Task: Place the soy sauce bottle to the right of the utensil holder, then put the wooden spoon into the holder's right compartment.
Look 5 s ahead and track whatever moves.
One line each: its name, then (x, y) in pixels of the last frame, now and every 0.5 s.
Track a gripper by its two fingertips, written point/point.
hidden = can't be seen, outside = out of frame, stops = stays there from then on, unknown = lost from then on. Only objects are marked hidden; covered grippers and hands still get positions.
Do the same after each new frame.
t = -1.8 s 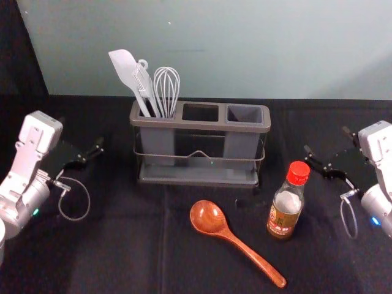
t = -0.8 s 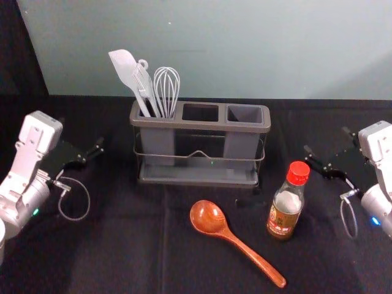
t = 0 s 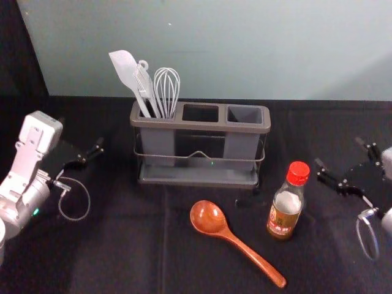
soy sauce bottle with red cap: (287, 203) (287, 203) (287, 203) (287, 203) (287, 203) (289, 198) (292, 185) (295, 172) (295, 161) (291, 152) (286, 143)
robot's right gripper: (319, 164)/(355, 144) (337, 184)/(376, 160) (319, 200)/(352, 174) (285, 192)/(317, 165) (273, 181)/(306, 156) (275, 178)/(300, 159) (282, 172)/(294, 162) (289, 149)/(301, 139) (292, 126)/(306, 118) (290, 116)/(303, 111) (283, 112)/(296, 107)

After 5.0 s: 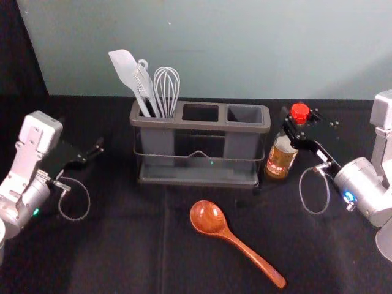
soy sauce bottle with red cap: (286, 143) (283, 143) (280, 144) stops
robot's right gripper: (283, 112)/(296, 107) (280, 106)/(300, 100) (289, 99)/(324, 87) (285, 117)/(320, 100) (254, 160)/(287, 133) (223, 202)/(251, 171) (213, 221)/(239, 188) (213, 222)/(239, 189) (209, 242)/(233, 208) (205, 245)/(229, 213) (200, 239)/(225, 208)

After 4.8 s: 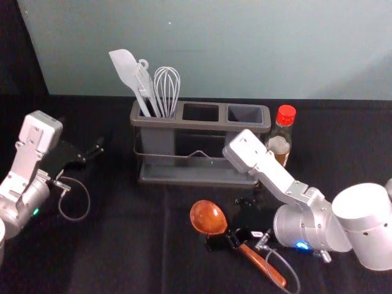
wooden spoon: (232, 239) (232, 239) (232, 239) (232, 238) (233, 238) (233, 238) (233, 238) (233, 238) (236, 221) (250, 179) (252, 162)
robot's right gripper: (204, 241)/(228, 210) (194, 235)/(219, 205) (189, 230)/(215, 203) (191, 232)/(217, 206) (191, 234)/(217, 207) (191, 236)/(216, 209) (191, 236)/(217, 209) (193, 232)/(215, 210) (194, 213)/(217, 188) (214, 169)/(242, 138) (229, 132)/(260, 104)

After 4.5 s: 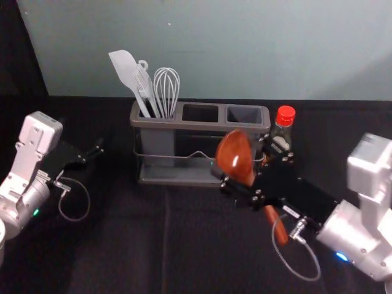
wooden spoon: (250, 179) (252, 162) (255, 145) (258, 127) (267, 105) (253, 61) (246, 46) (244, 52) (242, 73) (241, 92) (241, 98)
robot's right gripper: (214, 169)/(242, 138) (229, 132)/(260, 104) (225, 116)/(256, 90) (226, 116)/(257, 90) (240, 91)/(273, 67) (222, 38)/(254, 16) (214, 21)/(246, 2) (218, 20)/(252, 5) (215, 48)/(247, 33) (216, 65)/(247, 50) (217, 71)/(248, 56)

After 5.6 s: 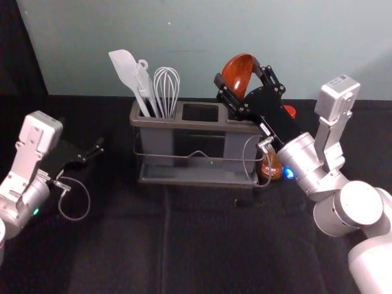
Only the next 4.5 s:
wooden spoon: (240, 105) (241, 116) (233, 113) stops
robot's right gripper: (217, 78)/(248, 63) (219, 78)/(252, 62) (230, 58)/(270, 40) (253, 66)/(294, 46) (295, 63)/(340, 46) (323, 73)/(368, 57) (314, 121)/(350, 104) (305, 131)/(340, 114) stops

